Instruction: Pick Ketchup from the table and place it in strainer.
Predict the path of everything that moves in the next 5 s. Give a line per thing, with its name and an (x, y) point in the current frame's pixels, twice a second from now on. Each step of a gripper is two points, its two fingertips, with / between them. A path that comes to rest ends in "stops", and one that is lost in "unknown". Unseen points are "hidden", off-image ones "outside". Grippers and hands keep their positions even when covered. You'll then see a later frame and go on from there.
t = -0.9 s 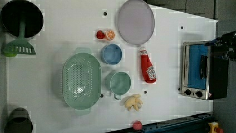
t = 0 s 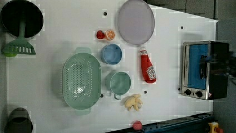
red ketchup bottle: (148, 67) (148, 67) (148, 67) (149, 67) (158, 66) (167, 66) (173, 66) (148, 70) (123, 74) (100, 78) (82, 80)
robot gripper: (201, 60)/(210, 72) (163, 71)/(175, 70) (155, 69)/(166, 69) (145, 73)/(156, 72) (153, 73)/(164, 72) (161, 74)/(173, 73) (166, 74)/(178, 73) (140, 79)/(153, 79) (115, 84)/(128, 84) (92, 88)/(106, 89) (83, 88)/(97, 89)

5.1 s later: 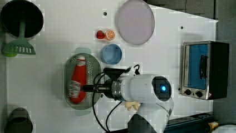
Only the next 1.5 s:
robot gripper: (80, 88)/(94, 89) (130, 72)/(142, 80) (180, 57)/(189, 71) (208, 48)/(216, 66)

